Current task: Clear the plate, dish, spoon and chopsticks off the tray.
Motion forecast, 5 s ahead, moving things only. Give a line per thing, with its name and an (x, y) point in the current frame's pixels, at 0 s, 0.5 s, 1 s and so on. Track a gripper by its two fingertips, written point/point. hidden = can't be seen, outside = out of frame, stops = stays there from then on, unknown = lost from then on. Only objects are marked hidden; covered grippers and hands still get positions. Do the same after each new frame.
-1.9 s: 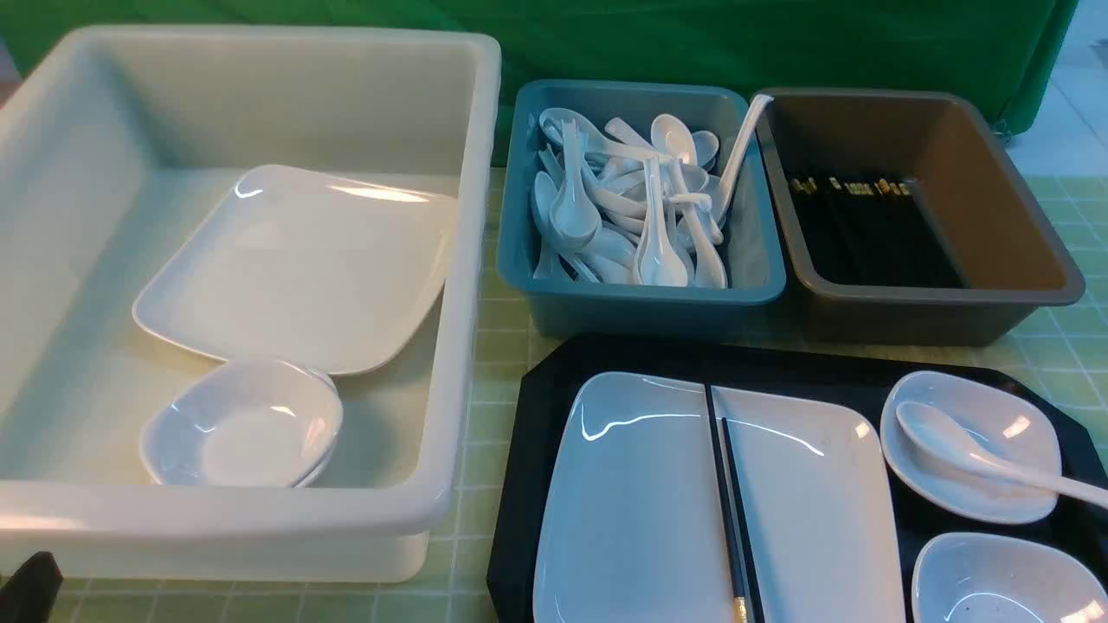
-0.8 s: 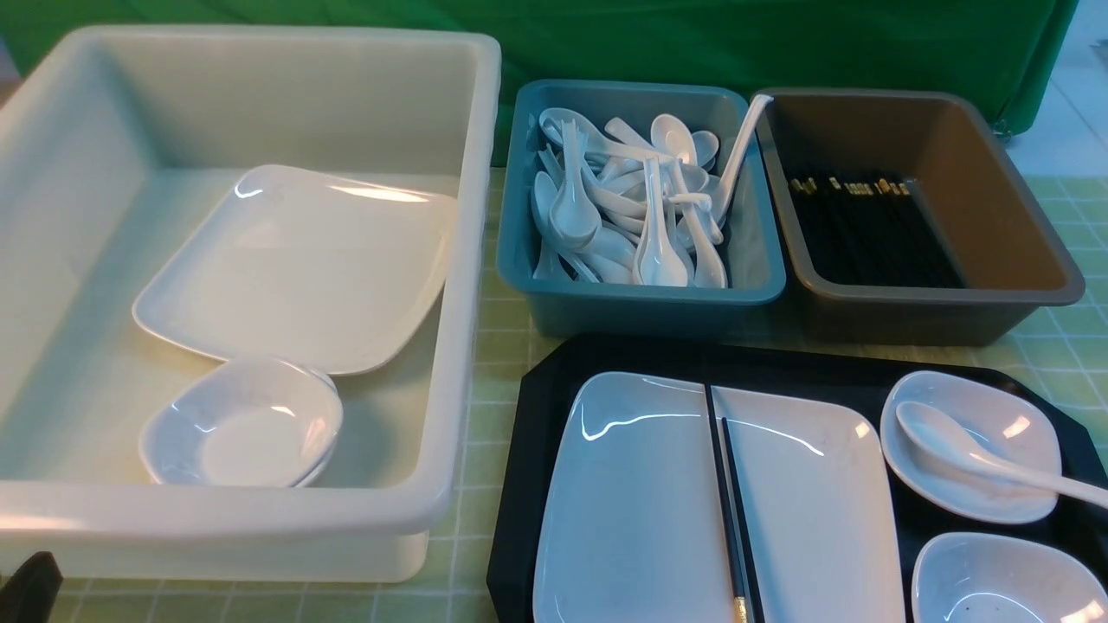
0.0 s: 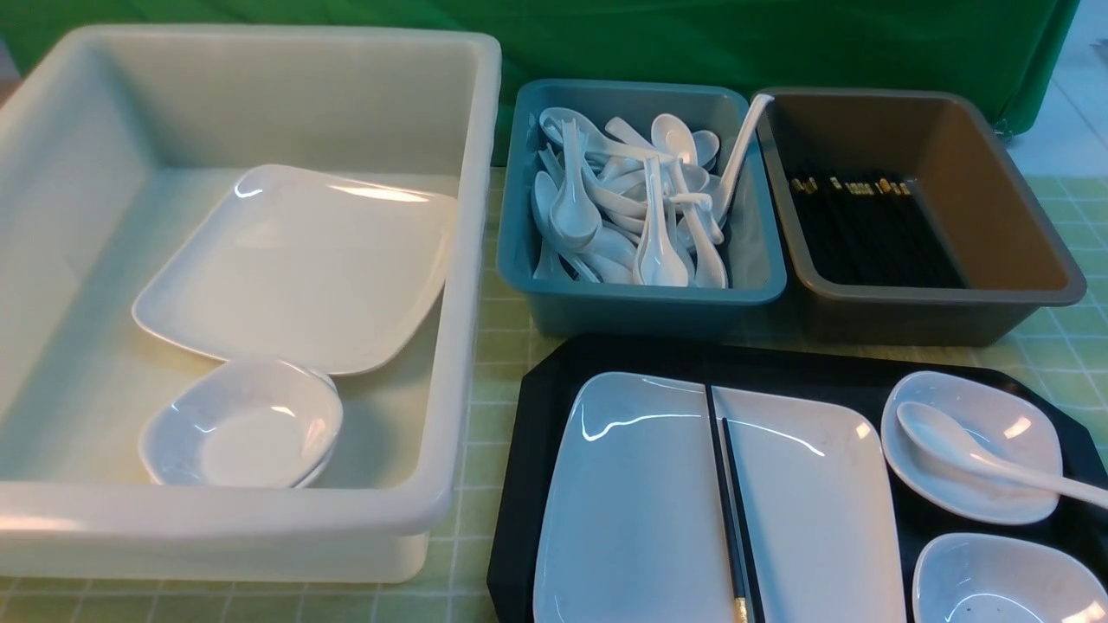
white soup spoon: (983, 455) (983, 455) (983, 455) (983, 455) (994, 453) (1011, 447) (837, 190) (683, 116) (672, 204) stops
robot's left gripper: outside outside (284, 438)/(285, 438) (508, 566)/(509, 566) (530, 617)/(531, 617) (518, 561)/(519, 561) (354, 275)/(355, 275) (350, 349)/(350, 349) (349, 394)/(349, 394) (643, 456)/(644, 457) (711, 503)/(784, 526)
robot's right gripper: outside outside (1106, 474)/(1106, 474) (994, 464)/(1052, 443) (973, 486)/(1022, 462) (1007, 471)/(1028, 463) (771, 181)/(792, 174) (650, 118)/(697, 115) (837, 53)/(842, 53) outside outside

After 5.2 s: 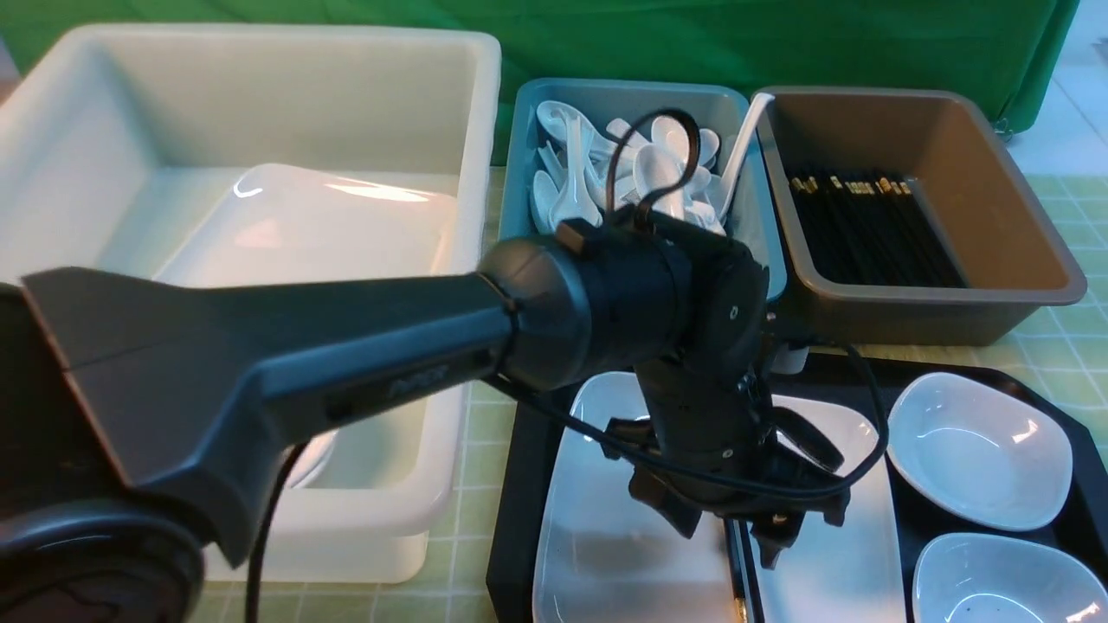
pair of black chopsticks: (732, 516) (732, 516) (740, 521) (752, 520) (780, 485) (818, 431) (856, 376) (827, 399) (754, 472) (718, 506) (705, 514)
robot's left gripper: (710, 528)/(779, 547) (722, 555)/(778, 568) (738, 584)/(746, 587) (742, 551)/(747, 554) (789, 485)/(794, 488) (854, 344)/(859, 346) (867, 341)/(872, 342) (815, 440)/(820, 441) (724, 517)/(729, 519) (690, 526)/(729, 542) (617, 369)/(619, 370)
robot's right gripper: outside outside outside outside outside outside outside outside outside outside (941, 431)/(1001, 424)

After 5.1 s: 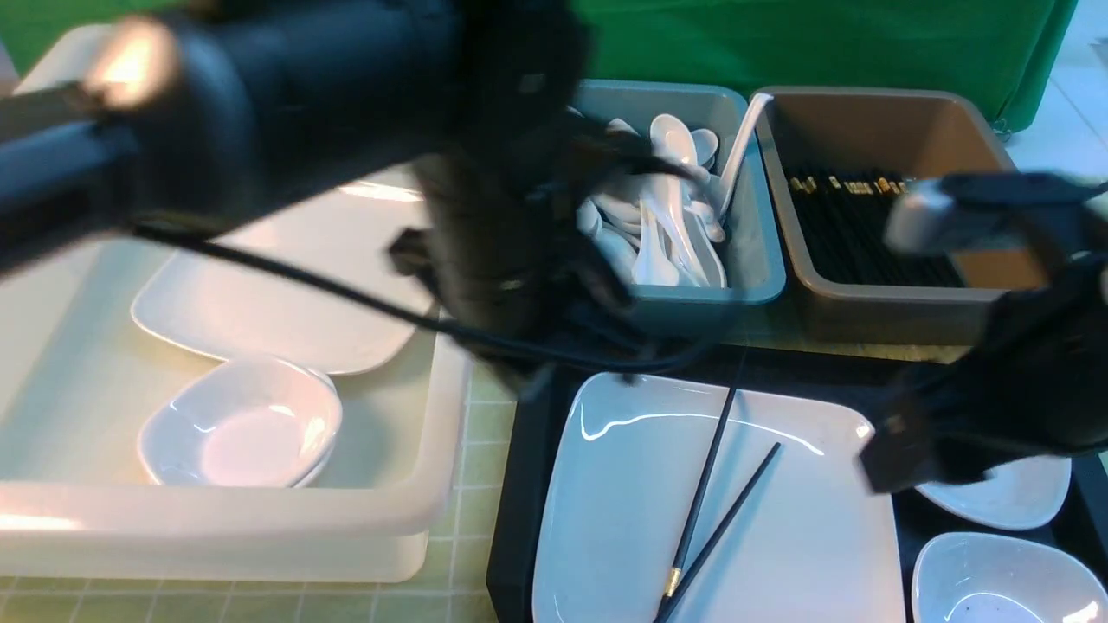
pair of black chopsticks: (703, 516) (702, 515) (696, 513) (698, 491) (775, 405) (852, 318) (883, 272) (884, 251) (885, 231) (879, 226) (871, 226)
robot's left gripper: (526, 381)/(527, 382) (296, 380)/(298, 380) (278, 370)/(281, 370) (274, 375)/(276, 376) (277, 373)/(279, 373) (285, 369)/(288, 370) (285, 373)/(287, 374) (283, 377)/(284, 378) (287, 385)/(289, 385) (283, 393)/(286, 394) (283, 395)/(285, 395)
robot's right gripper: (864, 470)/(940, 460) (659, 598)/(745, 583) (672, 577)/(718, 569) (710, 583)/(716, 581) (787, 519)/(793, 516) (841, 352)/(847, 351) (888, 271)/(893, 272) (896, 221)/(899, 225) (873, 243)/(876, 248) (875, 208)/(881, 224) (904, 145)/(912, 170)

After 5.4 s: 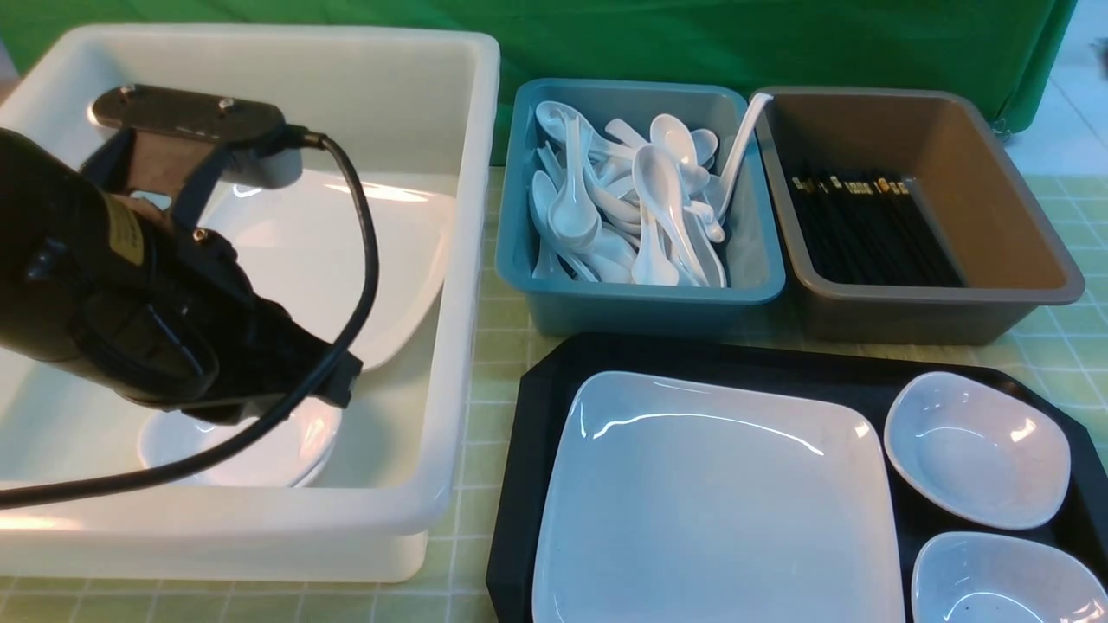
small white dish: (978, 450) (978, 450) (978, 450) (978, 450) (983, 446) (1009, 418) (974, 326) (660, 197) (269, 252) (267, 376) (235, 424)
robot's left gripper: (286, 388)/(289, 389) (329, 374)/(331, 374) (342, 379)/(344, 380) (342, 379)/(344, 380) (338, 388)/(340, 388) (342, 377)/(344, 378) (565, 333)/(566, 334) (216, 187)/(218, 187) outside outside (207, 311)/(209, 311)
robot's right gripper: outside (954, 457)/(1001, 431) (929, 537)/(991, 495) (900, 498)/(963, 461) (911, 518)/(971, 478) (962, 458)/(966, 455) (947, 339)/(951, 338) (582, 165)/(585, 163) (218, 310)/(221, 307) (203, 421)/(231, 391) (408, 78)/(411, 76)

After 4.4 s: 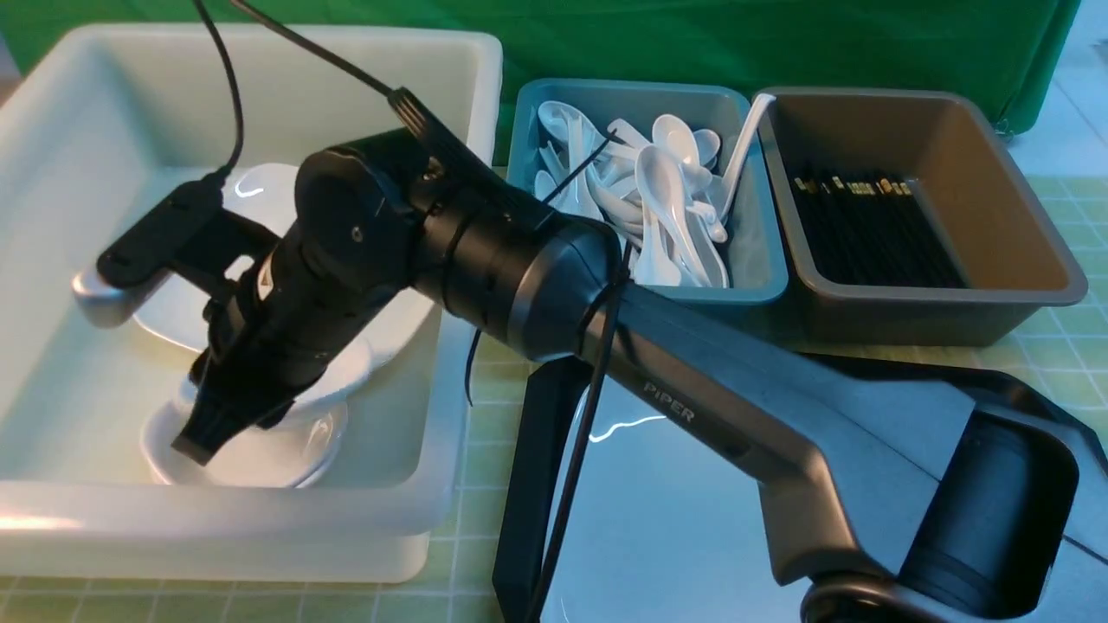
small white dish: (277, 360) (235, 424) hidden hidden hidden hidden (235, 424) stops
small white dish: hidden hidden (1018, 607) (1018, 607) (1018, 607) (1027, 607) (1028, 485) (706, 190) (494, 261) (281, 332) (236, 400)
robot's left gripper: outside (97, 277)/(99, 276) (533, 578)/(535, 580) outside (661, 609)/(663, 611) (661, 596)/(663, 598) (639, 476)/(641, 477) (334, 236)/(336, 236) outside outside (8, 262)/(10, 261)
robot's right gripper: (219, 416)/(236, 398) (326, 190)/(341, 179) (901, 255)/(904, 252) outside outside outside (1005, 501)/(1010, 498) (684, 184)/(688, 182) (250, 254)/(254, 251) (227, 372)/(232, 366) (226, 415)/(270, 374)

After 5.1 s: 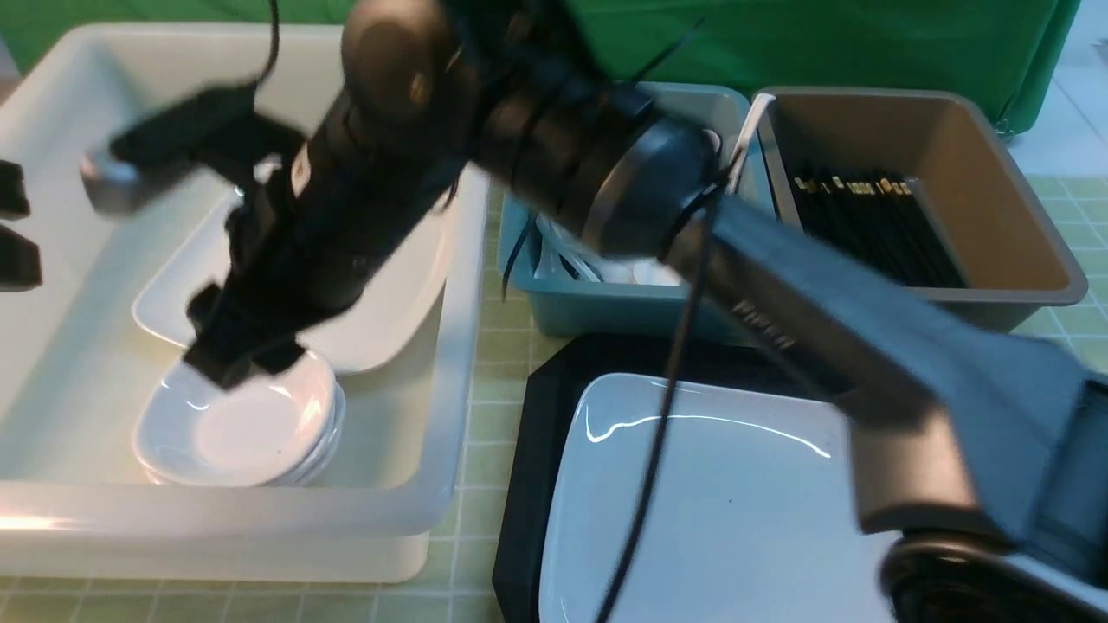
white square plate: (725, 524) (725, 524) (725, 524) (725, 524) (725, 524) (715, 536) (757, 490) (783, 280) (542, 121) (362, 49) (270, 107)
robot's left gripper: (27, 257)/(29, 256) (287, 307)/(288, 307) (535, 434)/(537, 435) (538, 424)/(540, 425) (508, 436)/(509, 436) (502, 437)/(504, 437) (459, 419)/(461, 420) (311, 267)/(312, 268) (84, 188)/(86, 187) (62, 184)/(65, 183) (61, 175)/(63, 175)
robot's right gripper: (216, 370)/(265, 327) (701, 87)/(703, 86) (1019, 415)/(1036, 414) (886, 423)/(941, 427) (830, 463)/(878, 471) (824, 470)/(840, 471) (869, 348)/(872, 348) (924, 112)/(926, 112) outside outside (409, 5)/(411, 6)

